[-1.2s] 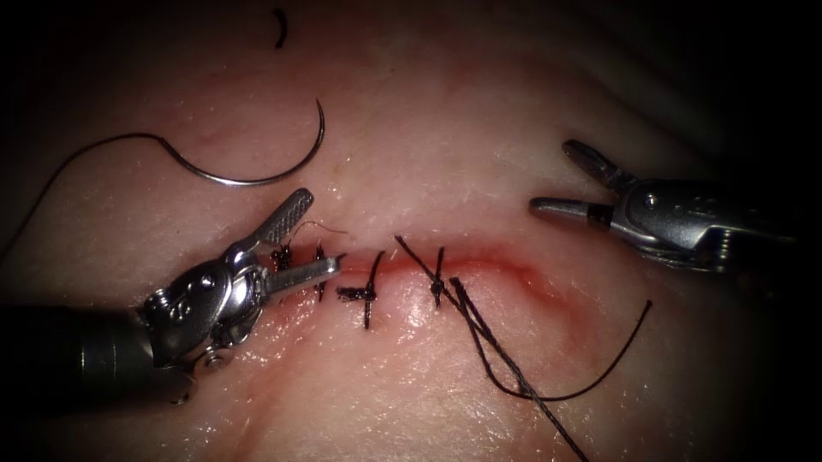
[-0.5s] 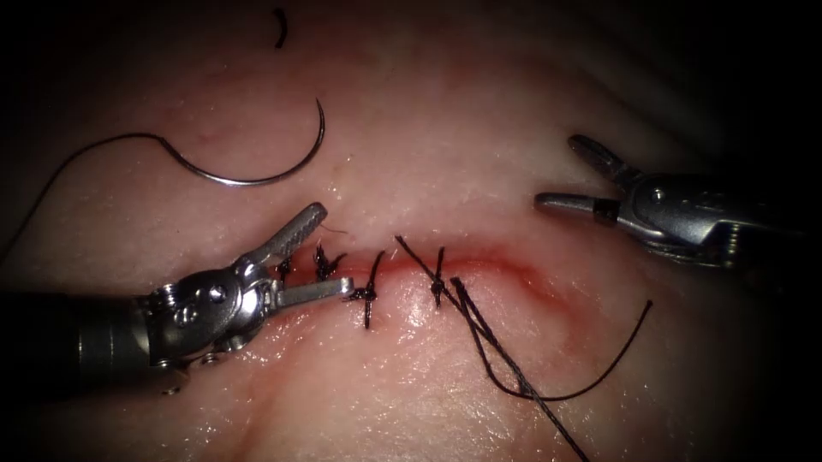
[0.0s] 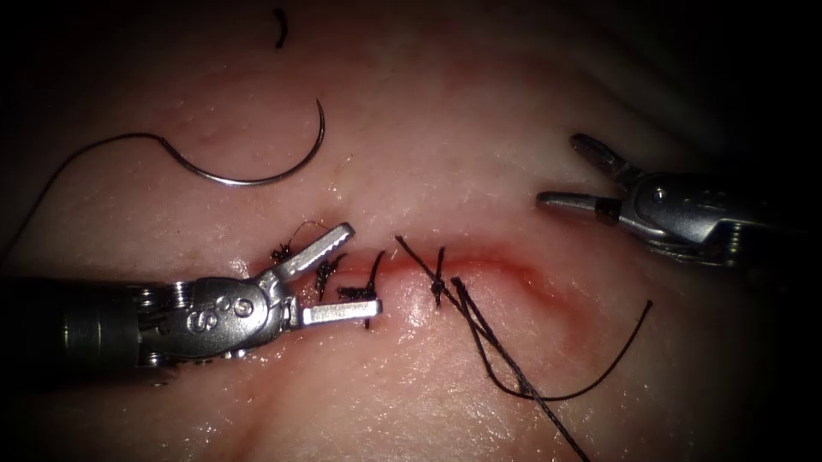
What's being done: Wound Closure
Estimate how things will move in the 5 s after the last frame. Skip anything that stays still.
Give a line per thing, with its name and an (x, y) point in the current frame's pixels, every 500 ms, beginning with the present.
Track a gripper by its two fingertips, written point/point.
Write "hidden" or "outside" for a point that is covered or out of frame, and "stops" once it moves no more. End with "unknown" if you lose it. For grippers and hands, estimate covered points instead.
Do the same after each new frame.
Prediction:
left gripper: (349, 228)/(381, 308) (430, 285)/(444, 329) (451, 280)/(479, 417) (512, 329)/(515, 345) outside outside outside outside (383, 357)/(379, 460) (401, 327)/(391, 439) (419, 297)/(402, 415)
right gripper: (574, 137)/(538, 198) (578, 140)/(542, 200) (577, 142)/(542, 204) (574, 144)/(541, 207) (575, 142)/(541, 205) (575, 142)/(542, 205) (573, 144)/(539, 207) (573, 145)/(539, 208) (573, 146)/(539, 209) (581, 139)/(549, 203) (589, 132)/(558, 196)

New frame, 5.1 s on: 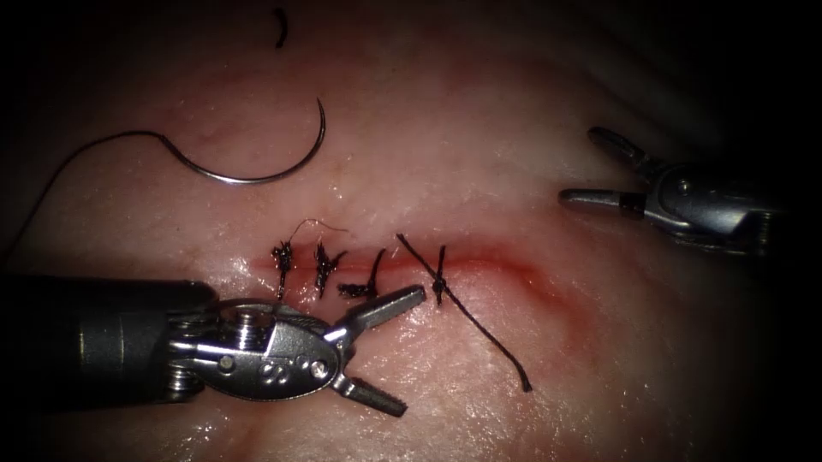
knotted black suture with long tail: (462, 311) (462, 311) (462, 311) (462, 311) (457, 309) (450, 305) stops
left gripper: (423, 291)/(405, 411) (461, 313)/(446, 405) (500, 334)/(488, 400) (538, 355)/(529, 394) (524, 371)/(521, 384) (506, 361)/(502, 376) (497, 353)/(493, 369) (493, 350)/(489, 367) (488, 348)/(484, 366) stops
right gripper: (591, 131)/(560, 195) (590, 133)/(560, 197) (589, 134)/(559, 198) (588, 136)/(559, 200) (586, 141)/(557, 205) (559, 181)/(548, 253) (521, 221)/(523, 298) (487, 244)/(491, 321) (452, 267)/(460, 344) (418, 274)/(436, 346) (383, 281)/(411, 348)

